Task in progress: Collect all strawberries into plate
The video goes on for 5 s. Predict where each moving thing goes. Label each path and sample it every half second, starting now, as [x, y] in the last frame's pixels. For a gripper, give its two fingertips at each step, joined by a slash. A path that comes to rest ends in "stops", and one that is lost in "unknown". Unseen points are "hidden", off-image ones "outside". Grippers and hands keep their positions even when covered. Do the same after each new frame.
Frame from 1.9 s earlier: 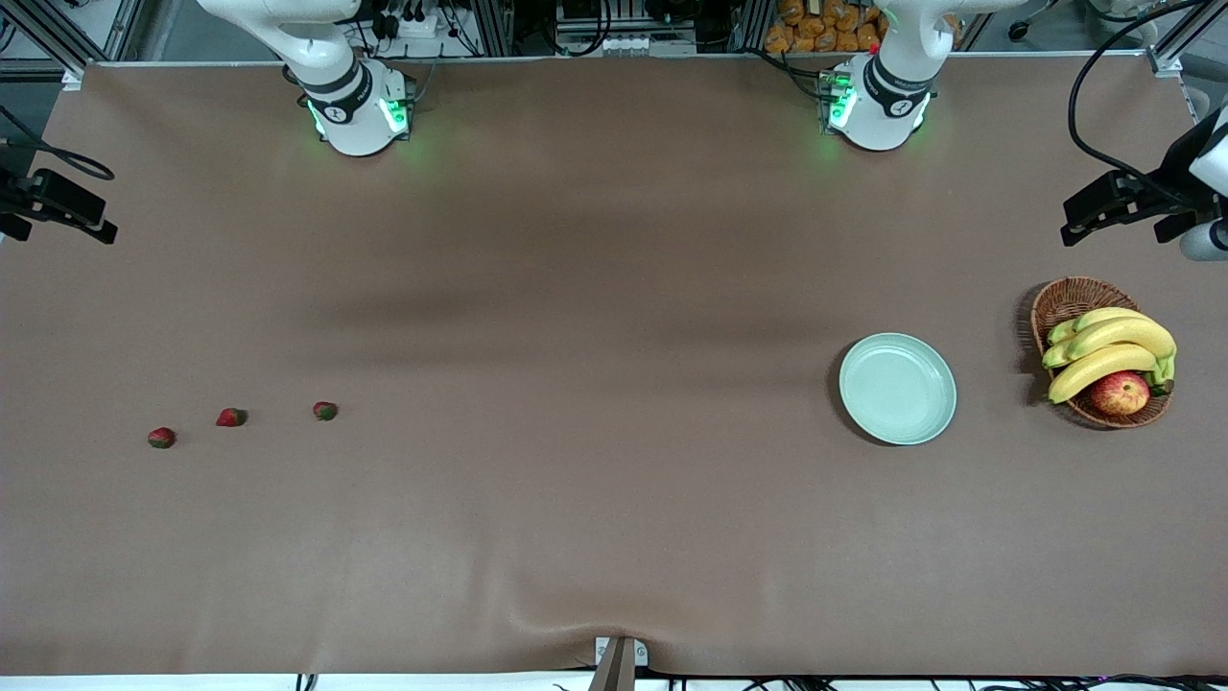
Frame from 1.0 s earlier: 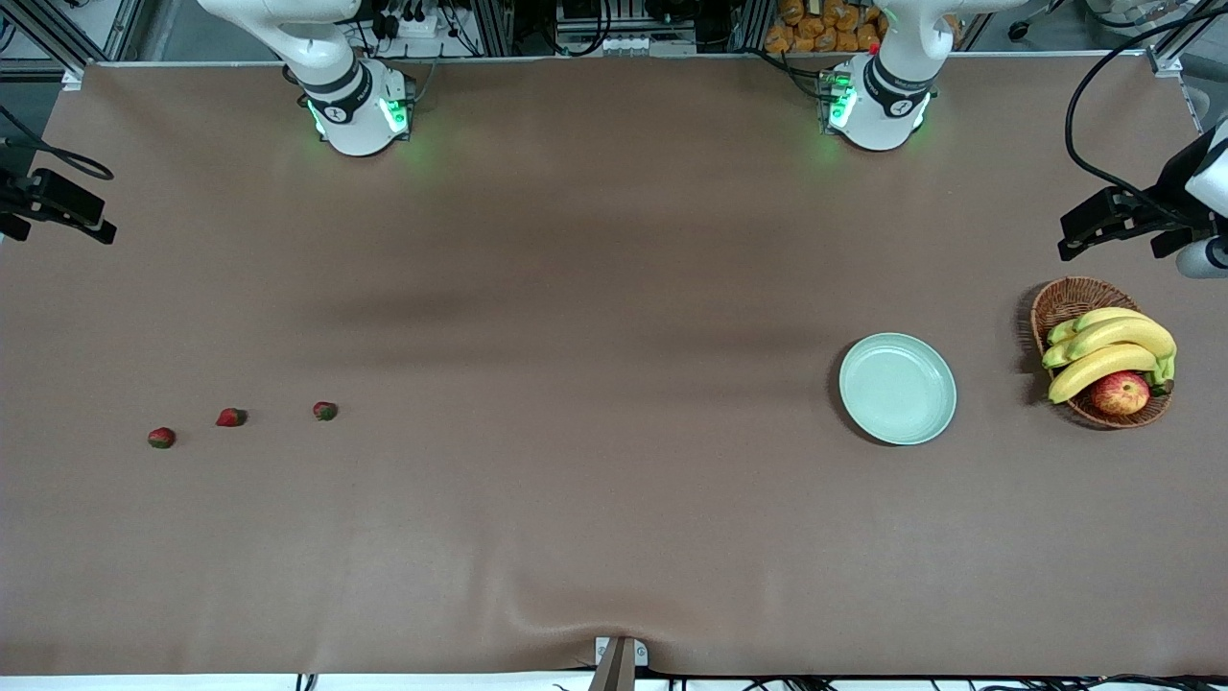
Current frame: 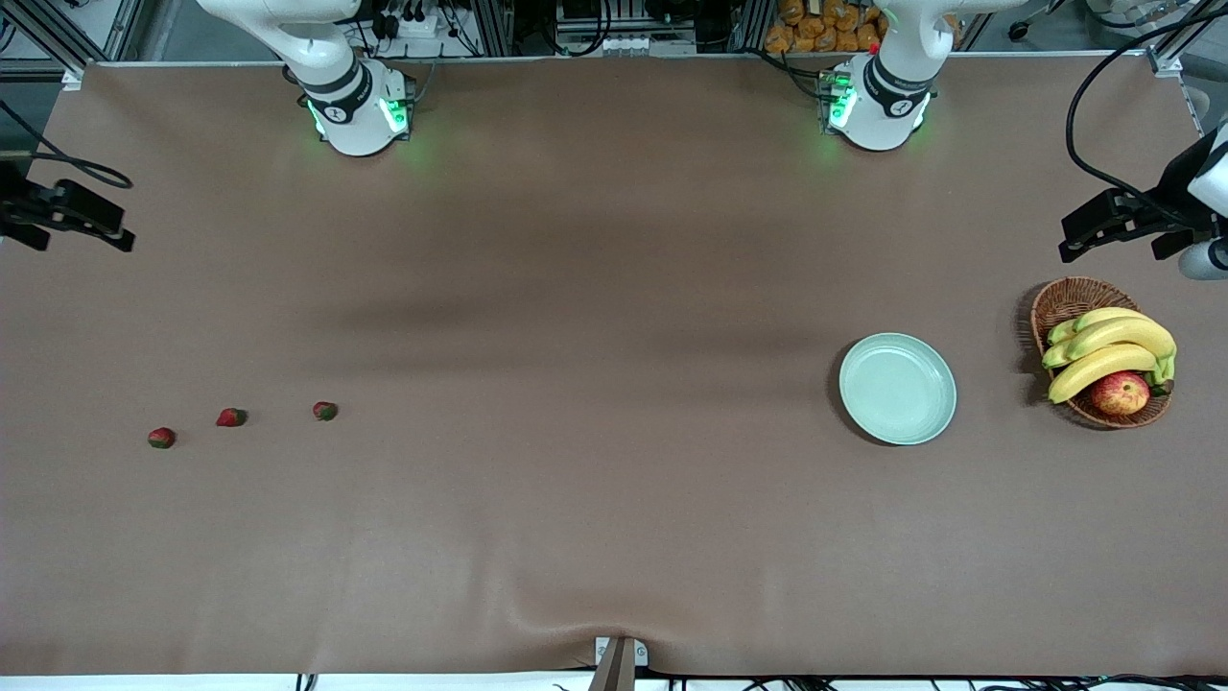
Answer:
robot's left gripper: [1065, 256]/[1151, 252] [1067, 256]/[1153, 252] [1066, 256]/[1153, 252] [1066, 257]/[1152, 252] [1065, 257]/[1151, 253] [1064, 258]/[1149, 254] [1063, 258]/[1149, 254] [1063, 264]/[1148, 260] [1057, 277]/[1142, 273] [1042, 290]/[1125, 288] [1032, 304]/[1114, 303]
robot's right gripper: [55, 245]/[133, 245] [121, 308]/[193, 305] [166, 371]/[229, 371] [226, 397]/[284, 389] [260, 416]/[313, 397] [281, 425]/[329, 399] [302, 418]/[346, 393] [312, 416]/[342, 399] [324, 416]/[338, 407] [412, 443]/[426, 430] [534, 431]/[544, 416]

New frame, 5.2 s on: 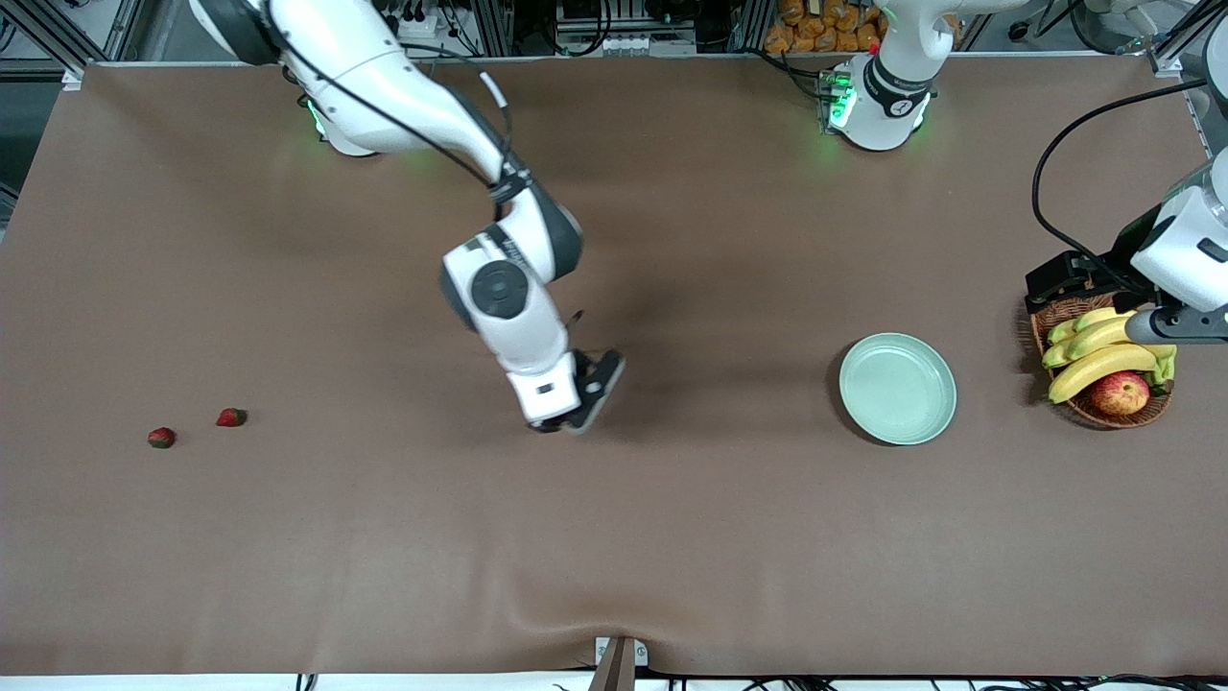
robot's left gripper: [1031, 308]/[1113, 306] [1016, 322]/[1096, 322] [961, 355]/[1034, 351] [873, 385]/[936, 367] [774, 412]/[826, 385] [688, 391]/[736, 366] [646, 373]/[689, 356] [645, 377]/[674, 366] [641, 377]/[666, 367] [646, 377]/[661, 372] [700, 404]/[717, 398]
robot's right gripper: [568, 422]/[577, 407] [646, 384]/[650, 369] [662, 383]/[666, 368] [663, 398]/[673, 360] [562, 437]/[590, 390] [360, 468]/[412, 431] [215, 467]/[275, 444] [174, 449]/[229, 443] [201, 422]/[248, 421] [208, 417]/[254, 417] [227, 415]/[245, 415]

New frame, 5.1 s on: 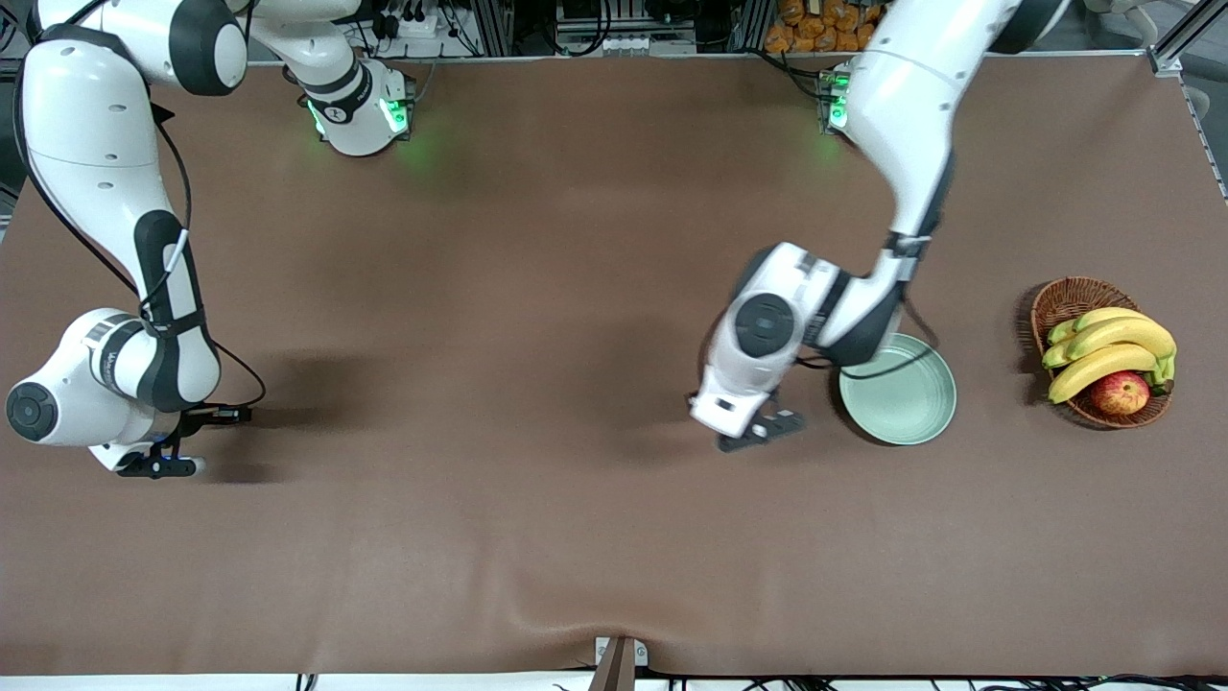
pointed red strawberry: hidden hidden [319, 445] hidden hidden hidden hidden [639, 392] [639, 392] hidden hidden
robot's left gripper: [718, 410]/[735, 405] [828, 405]/[846, 401] [888, 394]/[906, 391] [877, 399]/[930, 391] [872, 399]/[930, 388] [862, 401]/[920, 388] [794, 408]/[846, 386] [711, 425]/[753, 400] [644, 422]/[677, 400] [632, 408]/[659, 391] [634, 398]/[650, 389]
robot's right gripper: [229, 414]/[247, 414] [241, 430]/[259, 427] [327, 447]/[345, 437] [496, 412]/[508, 396] [616, 390]/[623, 373] [636, 397]/[644, 373] [623, 421]/[642, 374] [488, 474]/[524, 426] [308, 500]/[360, 464] [137, 489]/[199, 470] [89, 435]/[144, 438]

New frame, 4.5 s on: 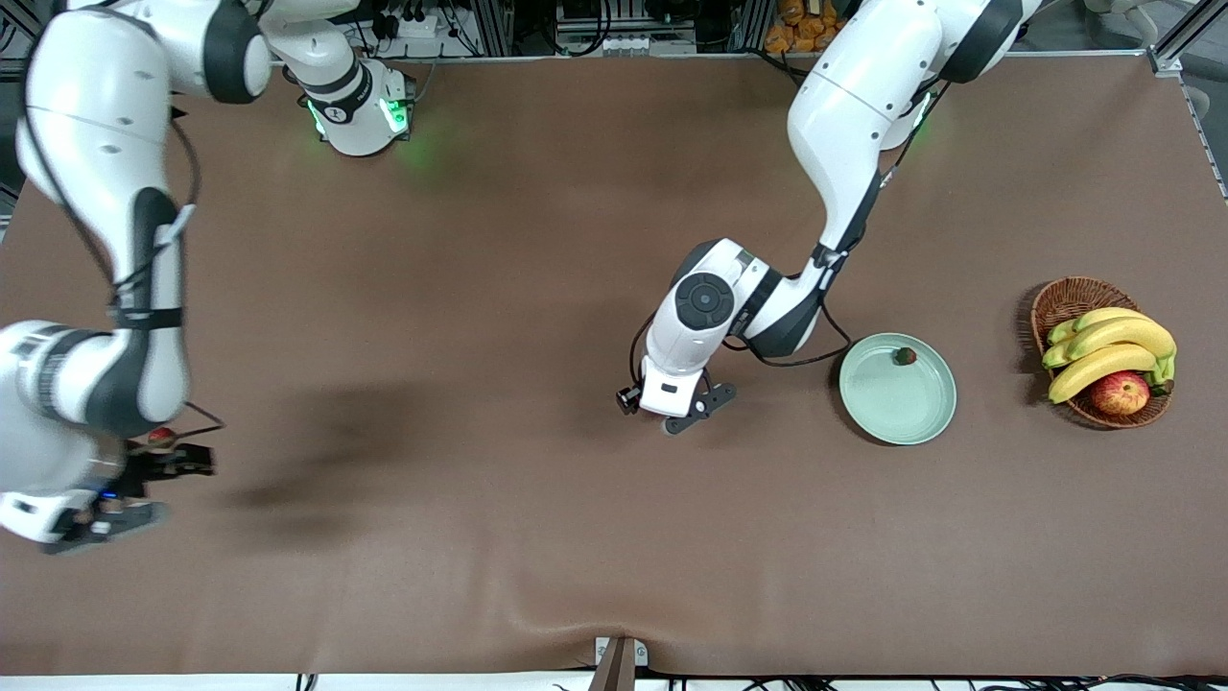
robot's left gripper: [632, 408]/[660, 391] [633, 398]/[650, 388] [668, 412]/[683, 403] [832, 392]/[848, 382] [891, 382]/[912, 370] [886, 402]/[937, 374] [877, 414]/[930, 385] [879, 418]/[933, 390] [879, 418]/[933, 390] [861, 416]/[910, 385] [853, 418]/[901, 388]
robot's right gripper: [141, 490]/[203, 470] [88, 436]/[143, 438] [120, 423]/[168, 431] [122, 429]/[172, 433] [118, 436]/[169, 438] [131, 436]/[181, 438] [141, 437]/[177, 439] [160, 441]/[177, 440] [244, 482]/[261, 472] [424, 477]/[436, 461] [586, 437]/[593, 421]

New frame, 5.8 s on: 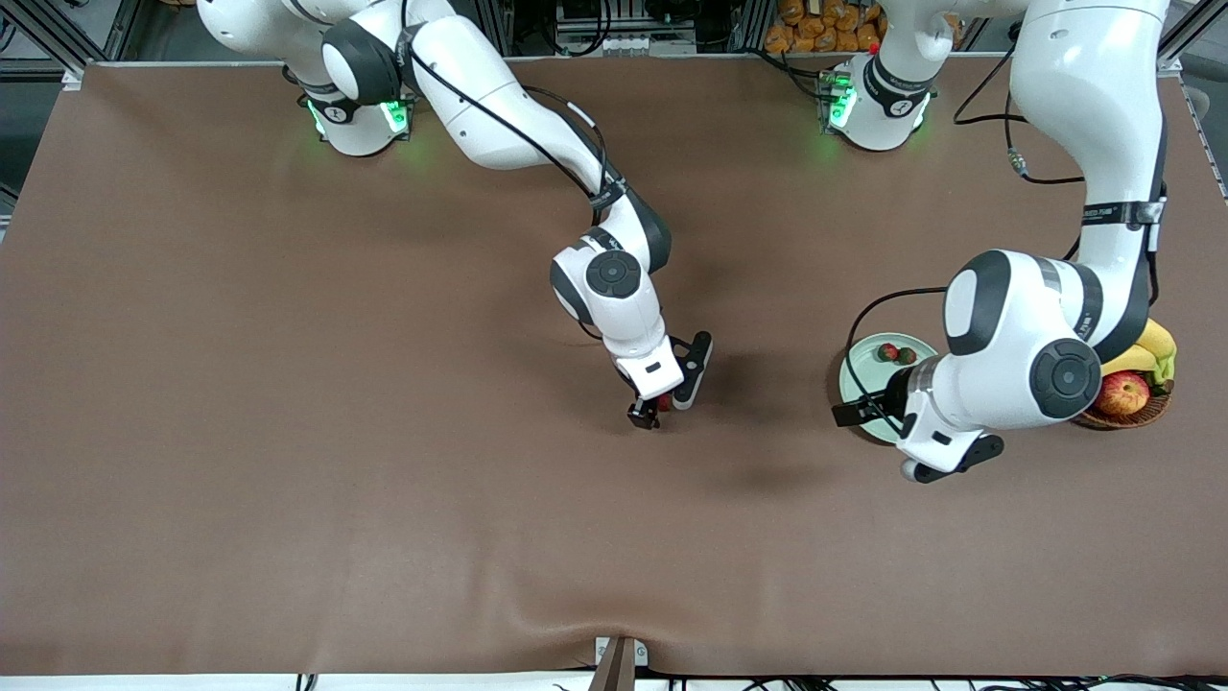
round red strawberry: [660, 403] [660, 403] [660, 403] hidden hidden hidden hidden hidden [914, 422] [908, 393] [903, 381]
robot's left gripper: [840, 414]/[891, 394] [781, 417]/[835, 403] [679, 425]/[727, 404] [642, 409]/[681, 386] [652, 413]/[678, 398] [657, 419]/[671, 411] [734, 473]/[751, 466] [851, 462]/[869, 455] [917, 437]/[934, 431] [904, 403]/[920, 398] [908, 398]/[958, 382]
robot's right gripper: [655, 424]/[667, 393] [539, 473]/[576, 427] [338, 457]/[392, 420] [159, 374]/[225, 350] [100, 287]/[171, 281] [73, 241]/[147, 240] [51, 220]/[126, 226] [67, 229]/[139, 236] [54, 243]/[130, 248] stops

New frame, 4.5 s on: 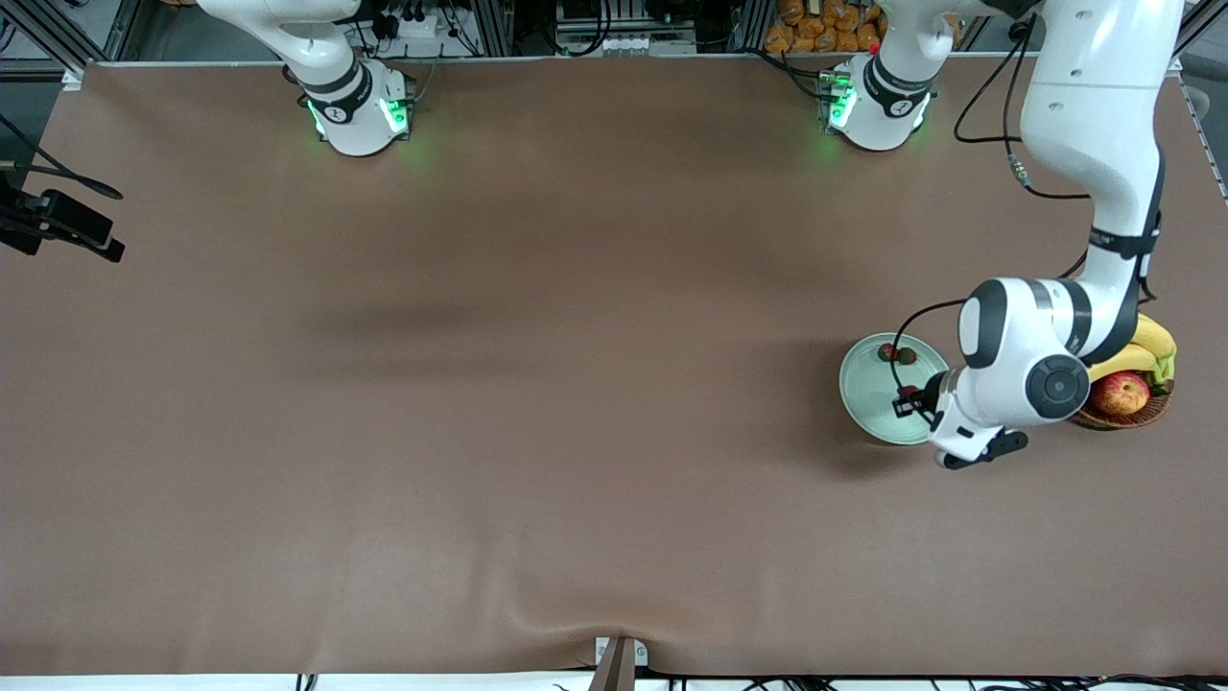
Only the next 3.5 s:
round red strawberry: [908, 393] [903, 382] [899, 370] stops
robot's left gripper: [904, 404]/[920, 399] [907, 398]/[956, 383] [996, 368]/[1063, 347] [1057, 314]/[1136, 300] [1079, 286]/[1160, 271] [1075, 268]/[1160, 258] [1083, 232]/[1168, 227] [1092, 228]/[1180, 225]

